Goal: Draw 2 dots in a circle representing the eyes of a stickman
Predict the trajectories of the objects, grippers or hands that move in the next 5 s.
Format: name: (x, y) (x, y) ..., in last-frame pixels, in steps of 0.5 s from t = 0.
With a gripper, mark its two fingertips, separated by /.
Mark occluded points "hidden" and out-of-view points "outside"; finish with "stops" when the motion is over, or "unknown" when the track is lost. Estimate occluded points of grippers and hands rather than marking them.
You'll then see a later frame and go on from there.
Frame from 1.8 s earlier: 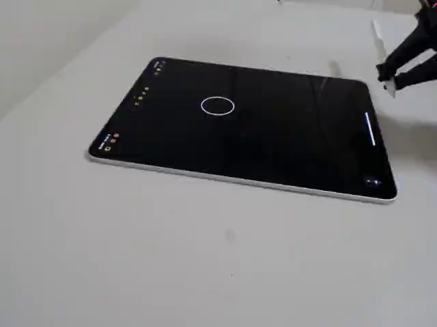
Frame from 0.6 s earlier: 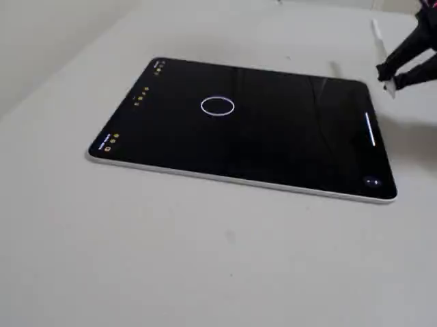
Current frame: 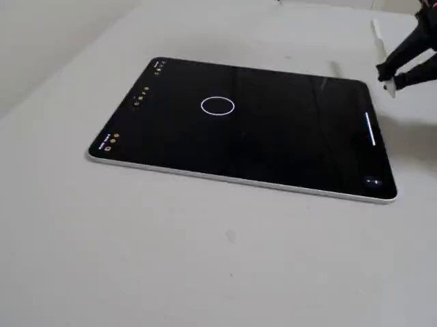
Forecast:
white stylus: (384, 59) (363, 40) (308, 40) (253, 40) (199, 41) (199, 44) (199, 47) (199, 49) (198, 39) (203, 22) (204, 28)
black robot gripper: (382, 74)/(392, 84) (365, 59)/(371, 68) (311, 64)/(315, 68) (257, 69)/(260, 68) (203, 74)/(204, 67) (203, 77)/(205, 70) (204, 81)/(206, 73) (204, 83)/(206, 75) (204, 73)/(206, 67) (206, 54)/(208, 49) (207, 62)/(210, 57)

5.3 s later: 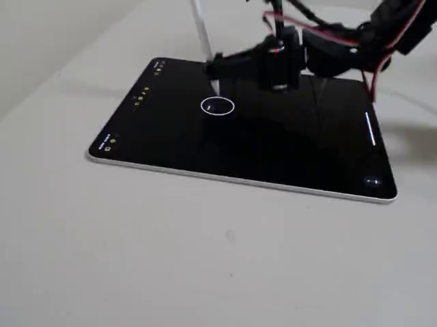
white stylus: (203, 35) (203, 41) (200, 37) (201, 31) hidden hidden hidden (380, 51) (386, 63) stops
black robot gripper: (208, 72)/(211, 65) (210, 77)/(212, 70) (206, 74)/(208, 68) (204, 64)/(207, 59) outside outside outside (381, 67)/(392, 78) (384, 79)/(395, 89) stops

